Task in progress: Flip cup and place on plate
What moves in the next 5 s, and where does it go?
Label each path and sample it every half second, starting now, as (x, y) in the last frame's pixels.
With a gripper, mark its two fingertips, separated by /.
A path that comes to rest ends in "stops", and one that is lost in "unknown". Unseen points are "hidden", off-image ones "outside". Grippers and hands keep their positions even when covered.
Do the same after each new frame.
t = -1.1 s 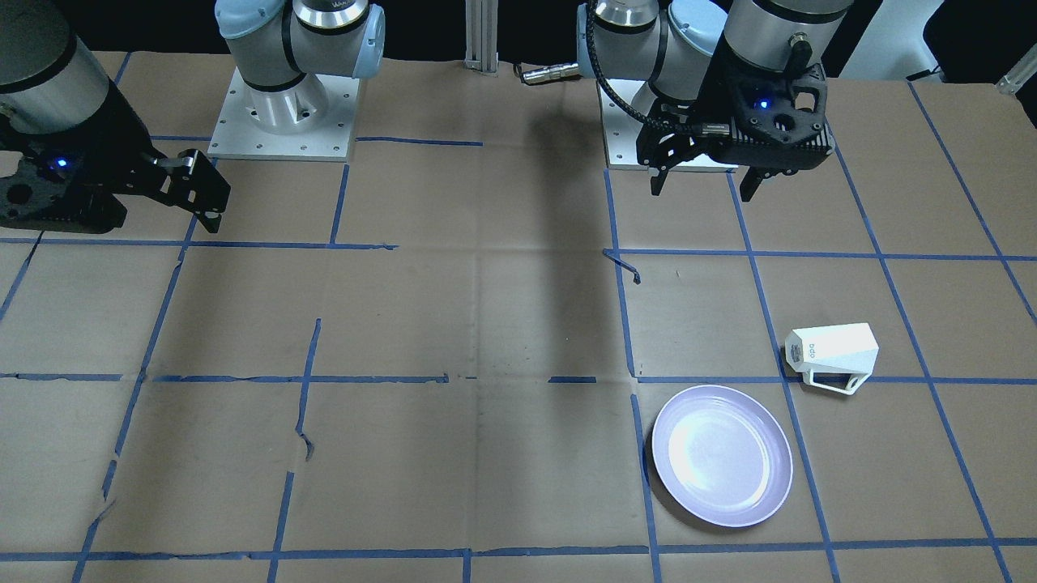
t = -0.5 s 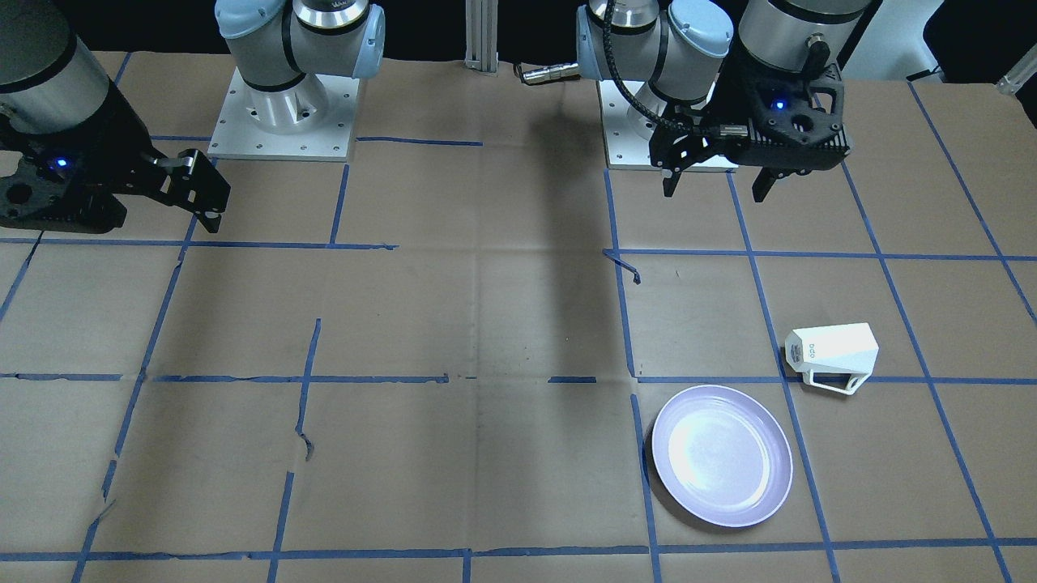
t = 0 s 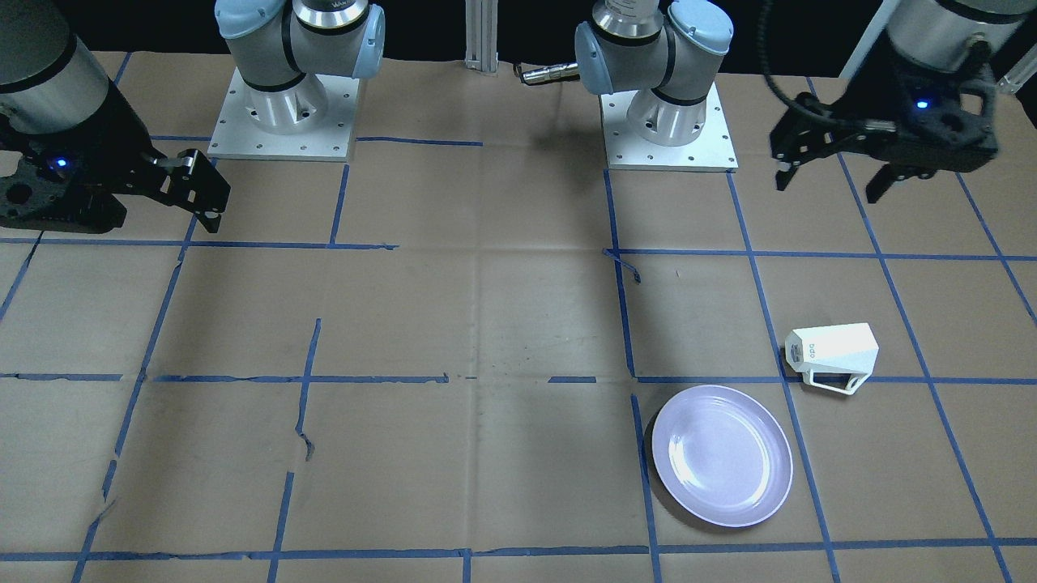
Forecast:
white angular cup: (831, 353) (831, 353) (831, 353) (831, 353) (831, 353) (831, 353) (843, 354) (836, 369) (805, 400) (774, 431) (751, 443)
robot's left gripper: (859, 199)/(776, 188) (984, 202)/(911, 184) (1001, 251)/(955, 231) (938, 317)/(912, 295) (891, 354)/(875, 328) (851, 360)/(843, 336) (846, 347)/(844, 341) (867, 341)/(866, 340) (844, 360)/(841, 358) (767, 408)/(764, 407) (711, 426)/(707, 425)

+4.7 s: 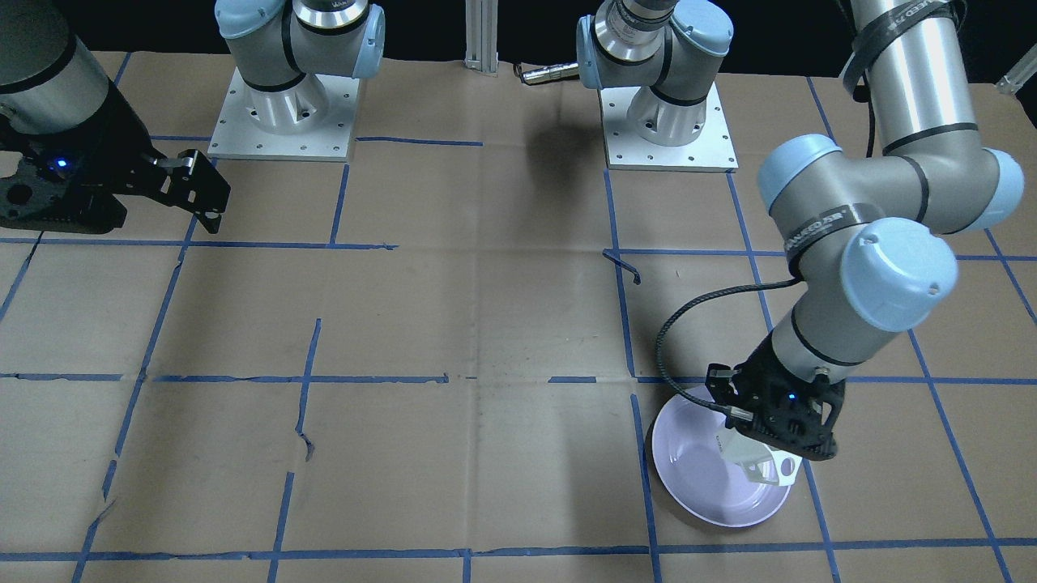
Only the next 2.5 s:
white angular cup: (760, 445) (744, 442) (727, 438) stops
robot's left gripper: (736, 423)/(732, 421) (704, 424)/(700, 423) (701, 423)/(698, 422) (720, 429)/(688, 416) (750, 407)/(680, 387) (749, 316)/(668, 304)

